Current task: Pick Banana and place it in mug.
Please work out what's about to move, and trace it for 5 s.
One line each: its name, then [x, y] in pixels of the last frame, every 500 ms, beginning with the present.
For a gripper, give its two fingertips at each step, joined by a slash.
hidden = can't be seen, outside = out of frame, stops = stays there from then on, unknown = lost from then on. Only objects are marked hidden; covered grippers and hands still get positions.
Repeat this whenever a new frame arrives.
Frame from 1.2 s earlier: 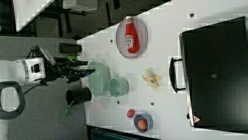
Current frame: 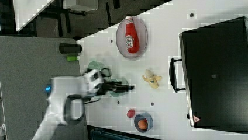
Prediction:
peeled toy banana: [152, 79] [152, 79] [152, 79] [149, 81] [144, 84] [118, 82] [98, 82] [96, 88] [103, 88] [111, 87] [116, 86]
robot gripper: [134, 88]/[122, 83] [144, 86]/[134, 86] [154, 84]/[146, 89] [154, 85]/[145, 90] [150, 87]/[142, 90] [124, 84]/[116, 88] [104, 85]/[97, 88] [101, 92]/[95, 93] [104, 92]/[97, 92] [109, 90]/[100, 90] [107, 88]/[97, 87]

